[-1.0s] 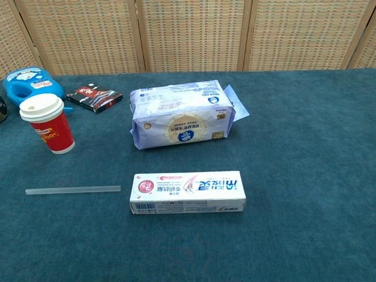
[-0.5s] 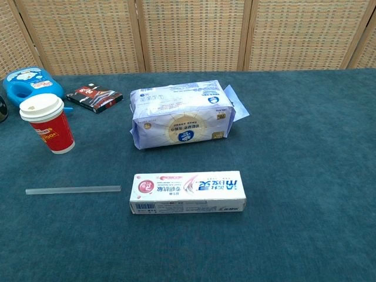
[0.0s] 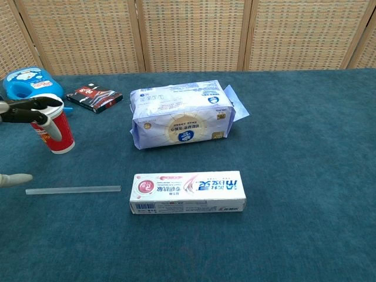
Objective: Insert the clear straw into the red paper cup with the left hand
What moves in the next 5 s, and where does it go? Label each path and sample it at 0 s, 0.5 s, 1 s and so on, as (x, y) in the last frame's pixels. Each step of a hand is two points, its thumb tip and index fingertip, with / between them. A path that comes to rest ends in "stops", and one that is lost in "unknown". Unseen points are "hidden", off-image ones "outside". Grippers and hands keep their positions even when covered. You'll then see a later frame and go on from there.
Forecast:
clear plastic straw: (73, 190) (73, 190) (73, 190) (73, 190) (73, 190) (73, 185) (76, 166) (64, 116) (25, 47) (4, 47) (7, 56)
left robot hand: (31, 177)/(59, 139) (88, 183)/(102, 165) (107, 189)/(115, 177) (109, 191)/(116, 179) (109, 194)/(115, 184) (111, 192)/(113, 185) (115, 169)/(117, 163) (91, 106)/(92, 100) (21, 18)/(19, 17) (1, 10)/(1, 4) (0, 16)/(0, 7)

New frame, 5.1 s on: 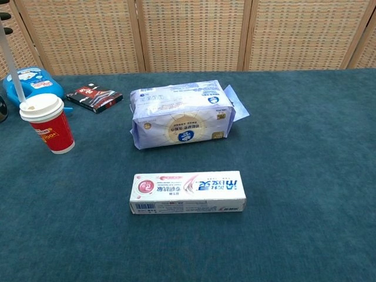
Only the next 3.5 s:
clear plastic straw: (9, 58) (15, 60) (16, 64) (20, 69) (25, 78) (30, 93) (39, 108) (36, 112)
left robot hand: (0, 16)/(0, 8) (2, 13)/(1, 5) (4, 17)/(2, 9) (9, 24)/(7, 16) (17, 36)/(14, 28) (23, 56)/(22, 48) (25, 67)/(32, 54) outside

